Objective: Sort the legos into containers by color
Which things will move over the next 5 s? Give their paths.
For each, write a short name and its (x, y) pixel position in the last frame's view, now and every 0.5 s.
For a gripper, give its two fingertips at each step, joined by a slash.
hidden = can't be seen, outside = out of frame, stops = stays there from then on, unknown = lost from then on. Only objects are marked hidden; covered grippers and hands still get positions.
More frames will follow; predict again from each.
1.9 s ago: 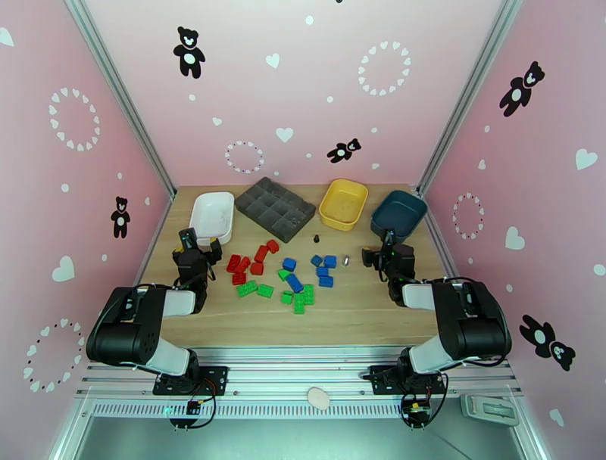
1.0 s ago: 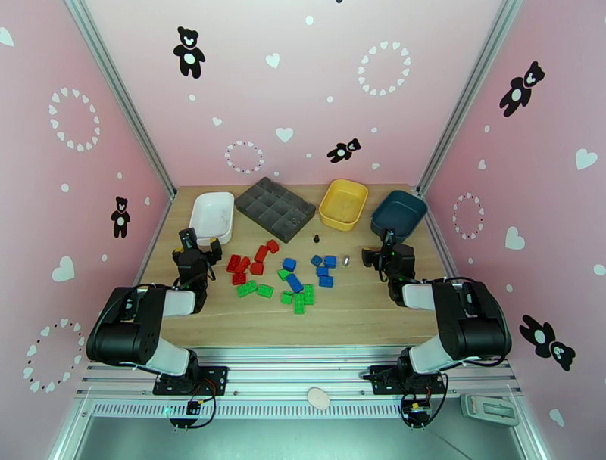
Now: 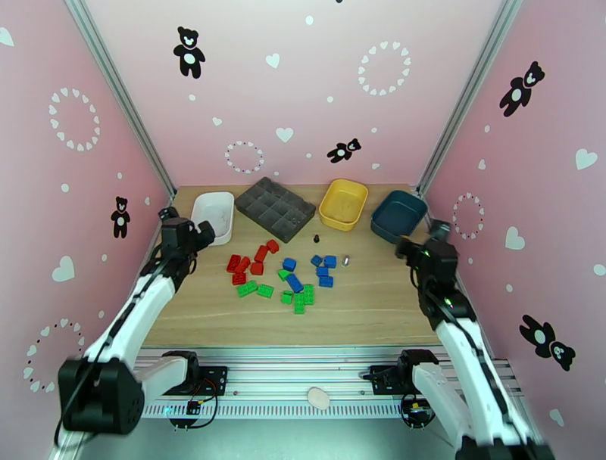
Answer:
red square lego brick: (257, 269) (257, 269) (257, 269) (257, 269) (257, 269) (257, 269) (257, 269) (259, 269) (238, 252) (215, 231) (207, 222)
left gripper: (179, 241)/(209, 234) (159, 265)/(192, 256) (195, 275)/(224, 265) (227, 272)/(254, 267) (245, 269)/(269, 266) (245, 270)/(268, 267) (247, 270)/(267, 267) (251, 268)/(266, 266) (231, 252)/(245, 247) (208, 234)/(220, 226) (195, 227)/(211, 216)
right gripper: (401, 246)/(433, 256) (406, 260)/(437, 274) (343, 265)/(372, 275) (302, 265)/(329, 268) (304, 266)/(332, 269) (306, 269)/(333, 273) (306, 270)/(333, 274) (306, 268)/(332, 272) (285, 251)/(310, 256) (263, 241)/(288, 246) (258, 245)/(283, 248)

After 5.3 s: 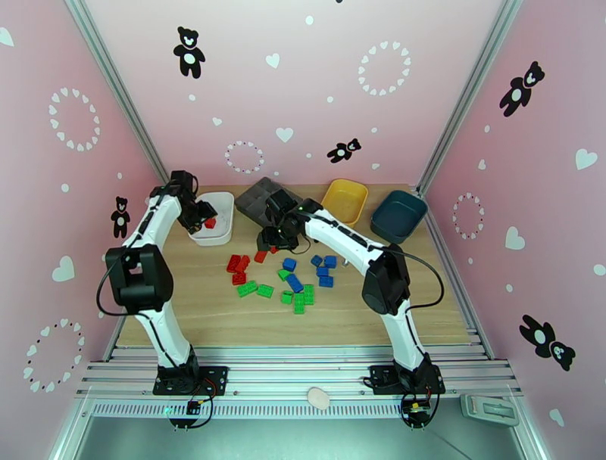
long red lego brick: (261, 254) (261, 254) (261, 254) (261, 254) (261, 254) (250, 248) (222, 234) (215, 223) (223, 228) hidden hidden
left gripper: (193, 230)/(214, 216) (227, 244)/(250, 235) (248, 253)/(271, 251) (250, 254)/(270, 252) (252, 254)/(268, 253) (243, 249)/(255, 247) (216, 236)/(227, 230) (205, 226)/(218, 218) (205, 239)/(226, 228) (224, 254)/(245, 248) (235, 260)/(252, 259)
right gripper: (261, 248)/(286, 250) (279, 258)/(304, 260) (296, 268)/(322, 271) (297, 270)/(323, 273) (292, 265)/(318, 269) (281, 258)/(306, 263) (261, 248)/(285, 254) (260, 249)/(283, 254) (266, 254)/(290, 259) (275, 262)/(298, 266) (280, 267)/(304, 270)

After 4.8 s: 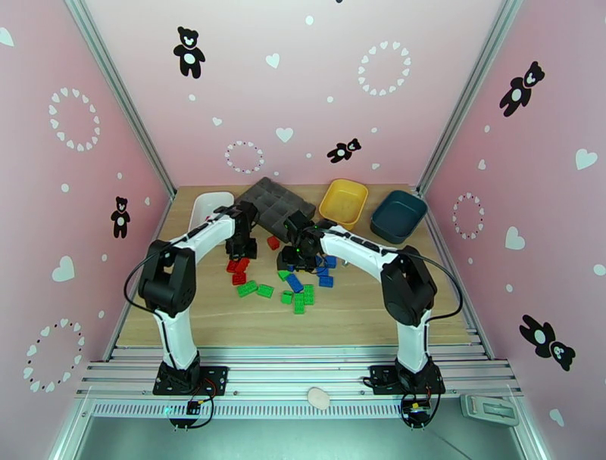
long red lego brick: (242, 265) (242, 265) (242, 265) (244, 266) (245, 265) (242, 253) (221, 232) (213, 231) hidden hidden hidden
left gripper: (234, 259)/(253, 257) (236, 261)/(252, 260) (236, 261)/(250, 260) (238, 263)/(251, 262) (240, 262)/(252, 262) (235, 249)/(248, 248) (211, 231)/(224, 223) (198, 229)/(219, 216) (210, 249)/(234, 239) (218, 264)/(242, 257) (223, 268)/(242, 264)
right gripper: (280, 267)/(304, 270) (280, 266)/(304, 270) (280, 266)/(304, 270) (280, 266)/(304, 270) (277, 263)/(301, 267) (262, 249)/(286, 254) (245, 234)/(268, 240) (249, 240)/(273, 245) (262, 254)/(285, 257) (269, 262)/(293, 264) (271, 265)/(294, 268)

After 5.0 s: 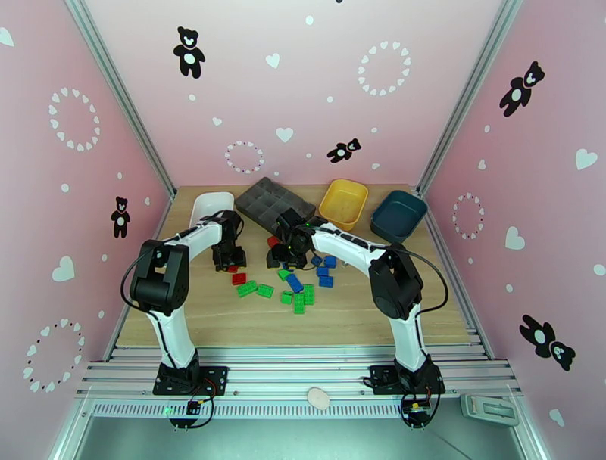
long red lego brick: (233, 263) (238, 262) (243, 255) (232, 244) (221, 233) (215, 227) (216, 228) (218, 229) (218, 229) (218, 229) hidden
red square lego brick: (239, 278) (239, 278) (239, 278) (239, 278) (239, 278) (239, 278) (239, 278) (239, 278) (239, 278) (239, 278) (243, 264)
left gripper: (223, 268)/(242, 264) (231, 265)/(243, 263) (236, 259)/(249, 256) (223, 247)/(237, 240) (210, 234)/(226, 224) (206, 234)/(224, 224) (215, 255)/(236, 247) (225, 275)/(248, 270) (228, 281)/(250, 277) (231, 281)/(248, 278) (237, 267)/(251, 262)
right gripper: (271, 265)/(294, 268) (271, 265)/(294, 268) (265, 256)/(290, 260) (260, 251)/(284, 256) (255, 246)/(279, 252) (255, 247)/(279, 252) (263, 255)/(286, 259) (270, 263)/(294, 266) (272, 265)/(295, 268) (271, 265)/(295, 268) (262, 254)/(286, 259)

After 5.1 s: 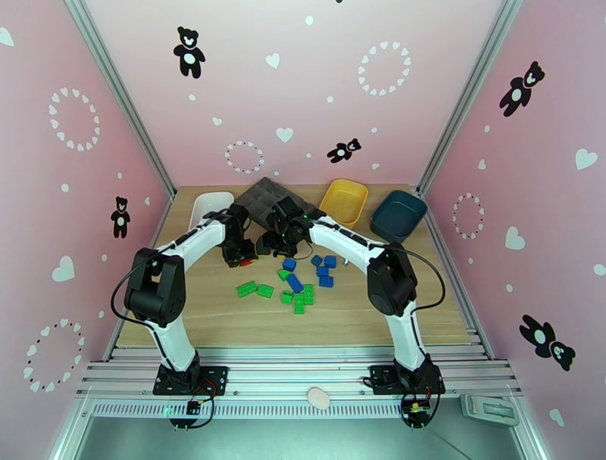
red square lego brick: (244, 260) (218, 227) (217, 213) (222, 210) stops
left gripper: (238, 263)/(252, 258) (210, 231)/(223, 222) (201, 225)/(218, 214) (207, 247)/(229, 234) (222, 277)/(246, 268) (233, 289)/(257, 281) (234, 289)/(259, 281) (229, 293)/(254, 287) (227, 297)/(252, 293) (230, 294)/(255, 291) (235, 284)/(255, 283)
right gripper: (260, 252)/(284, 256) (257, 239)/(280, 246) (267, 241)/(291, 245) (273, 252)/(296, 254) (276, 266)/(299, 266) (283, 270)/(308, 270) stops

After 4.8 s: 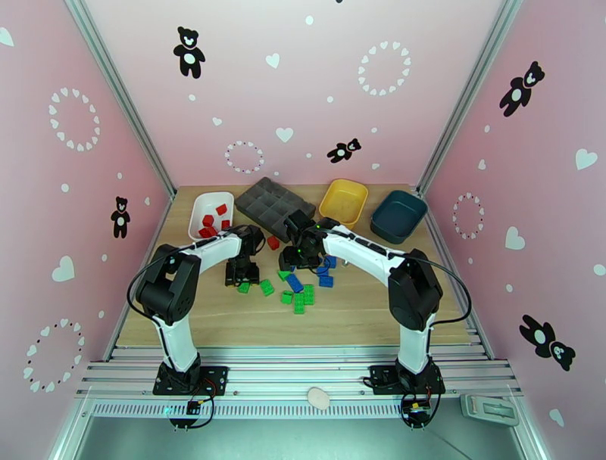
long green lego brick: (244, 284) (246, 285) (257, 277) (277, 261) (283, 261) (286, 262) (292, 256) (311, 235) (330, 213) (337, 205) (330, 211)
left gripper: (234, 284)/(256, 282) (238, 285)/(254, 283) (249, 279)/(262, 275) (270, 265)/(278, 257) (276, 263)/(285, 255) (278, 264)/(287, 254) (274, 264)/(287, 249) (261, 265)/(279, 252) (249, 266)/(272, 255) (241, 269)/(266, 260) (238, 275)/(262, 265)
right gripper: (283, 269)/(308, 270) (283, 268)/(308, 270) (283, 260)/(306, 265) (283, 244)/(303, 256) (283, 244)/(298, 255) (285, 249)/(297, 257) (291, 249)/(300, 253) (309, 227)/(319, 232) (328, 206)/(338, 211) (337, 192)/(351, 201) (320, 202)/(340, 214)

